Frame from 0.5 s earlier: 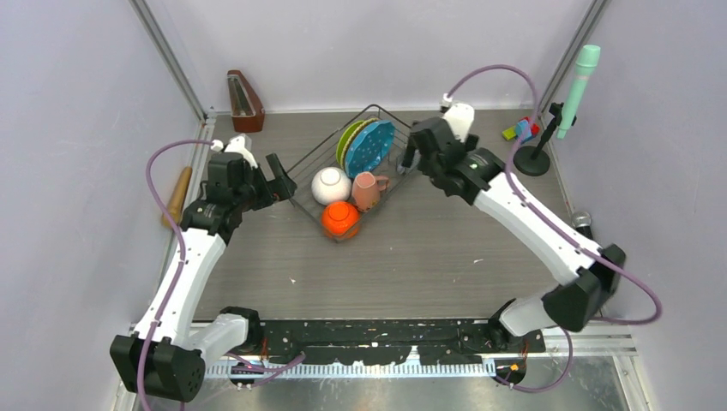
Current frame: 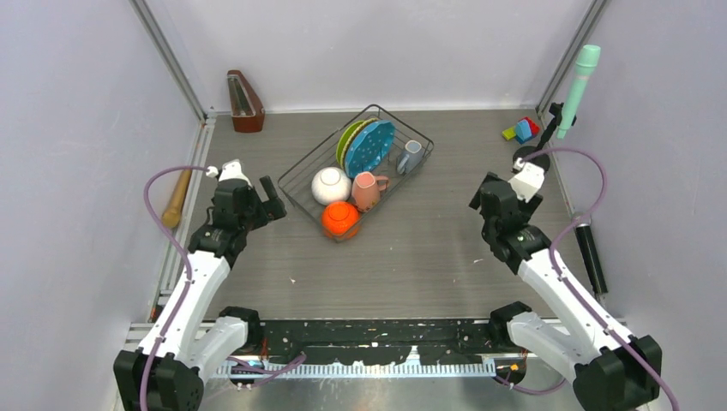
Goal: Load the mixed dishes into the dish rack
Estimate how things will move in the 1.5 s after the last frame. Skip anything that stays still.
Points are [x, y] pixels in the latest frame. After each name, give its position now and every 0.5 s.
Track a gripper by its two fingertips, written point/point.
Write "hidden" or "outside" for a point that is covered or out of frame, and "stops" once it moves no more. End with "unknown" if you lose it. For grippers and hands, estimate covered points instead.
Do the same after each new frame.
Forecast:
robot's left gripper: [249, 214]/[281, 202] [233, 222]/[265, 207] [235, 222]/[266, 213] [243, 209]/[273, 205]

